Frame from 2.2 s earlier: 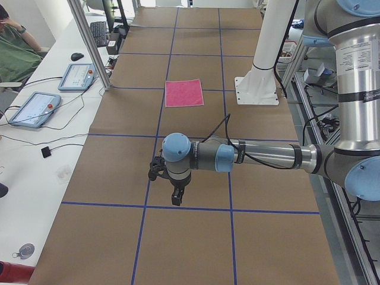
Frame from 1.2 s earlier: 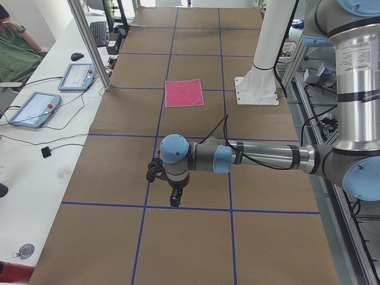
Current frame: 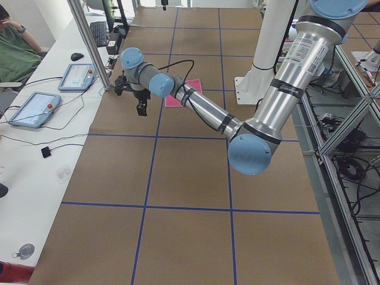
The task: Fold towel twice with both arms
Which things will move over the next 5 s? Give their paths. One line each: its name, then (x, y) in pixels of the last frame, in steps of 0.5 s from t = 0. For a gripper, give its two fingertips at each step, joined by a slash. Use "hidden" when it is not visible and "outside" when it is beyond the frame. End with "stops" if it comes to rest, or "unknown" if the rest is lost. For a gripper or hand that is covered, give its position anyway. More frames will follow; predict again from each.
robot's left gripper: (145, 116)/(149, 101) (166, 96)/(167, 83) (179, 97)/(178, 84) (192, 99)/(190, 88) (196, 101)/(195, 90) (197, 104)/(196, 94) (200, 105)/(199, 96) (201, 105)/(200, 97) (202, 104)/(201, 97) stops
robot's right gripper: (167, 11)/(169, 6) (170, 19)/(171, 16) (174, 28)/(175, 26) (175, 39)/(178, 37) stops

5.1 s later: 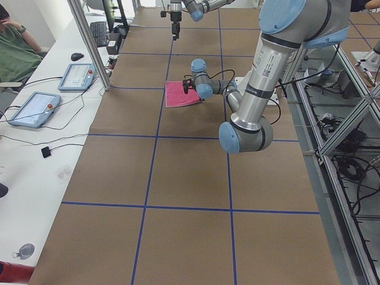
robot's left gripper: (202, 100)/(202, 99) (202, 97)/(202, 97) (202, 96)/(202, 96) (202, 96)/(202, 96) (202, 96)/(202, 96) (202, 97)/(202, 96) (202, 96)/(202, 96) (202, 95)/(202, 95) (203, 93)/(203, 93) (198, 91)/(198, 91) (192, 90)/(192, 89)
robot's right gripper: (176, 41)/(179, 40) (179, 44)/(181, 42) (185, 58)/(188, 55) (191, 71)/(194, 67) (193, 78)/(196, 74) (196, 81)/(198, 77) (198, 82)/(199, 80) (199, 81)/(199, 81) (201, 75)/(201, 75) (202, 73)/(202, 73) (196, 71)/(196, 71)

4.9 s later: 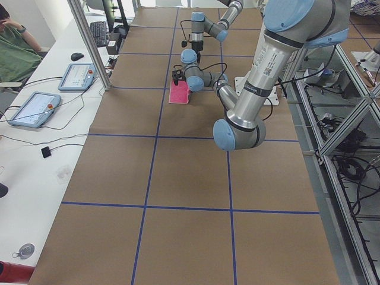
robot's left gripper: (193, 90)/(193, 90) (189, 88)/(189, 88) (185, 89)/(185, 89) (184, 92)/(184, 91) (182, 91)/(182, 90) (181, 92)/(181, 91) (179, 94)/(179, 93) (179, 95)/(179, 94) (179, 95)/(178, 95) (179, 93)/(179, 93) (179, 94)/(178, 91)
robot's right gripper: (198, 71)/(198, 71) (190, 71)/(190, 71) (184, 72)/(184, 72) (181, 74)/(181, 74) (181, 75)/(181, 75) (181, 75)/(181, 75) stops

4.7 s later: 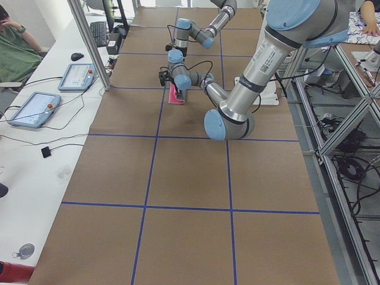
robot's left gripper: (179, 93)/(178, 92) (178, 96)/(177, 87) (177, 95)/(175, 84) (169, 93)/(167, 81) (165, 93)/(163, 81) (165, 94)/(163, 81) stops
robot's right gripper: (180, 75)/(180, 75) (176, 74)/(180, 70) (174, 72)/(179, 68) (176, 72)/(182, 69) (179, 75)/(187, 72) (182, 79)/(189, 76) (183, 80)/(187, 78) (183, 77)/(183, 77) (180, 72)/(180, 72) (182, 69)/(182, 69) (195, 73)/(195, 73)

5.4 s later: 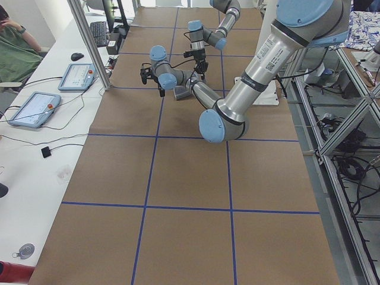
pink and grey towel: (186, 88) (189, 91) (191, 93) stops
robot's left gripper: (163, 96)/(161, 84) (161, 96)/(159, 84) (161, 97)/(159, 85) (161, 98)/(160, 86) (171, 96)/(168, 83) (193, 92)/(188, 81) (204, 94)/(200, 82) (207, 98)/(203, 87) (209, 100)/(205, 88) (209, 101)/(206, 90) (209, 102)/(206, 92)
robot's right gripper: (204, 80)/(204, 80) (205, 87)/(205, 87) (202, 89)/(206, 87) (194, 77)/(203, 75) (178, 59)/(187, 59) (169, 47)/(176, 46) (165, 42)/(169, 40) stops

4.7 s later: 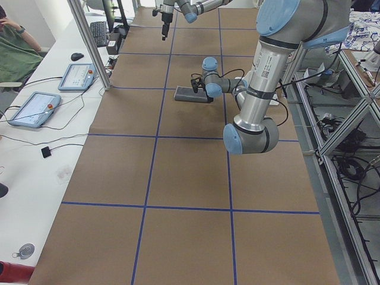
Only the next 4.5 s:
robot's left gripper: (209, 101)/(206, 91) (209, 102)/(206, 92) (209, 102)/(206, 93) (209, 102)/(206, 94) (209, 102)/(207, 95) (210, 102)/(208, 96) (209, 100)/(208, 98) (209, 97)/(209, 97) (208, 91)/(208, 91) (198, 87)/(198, 86)

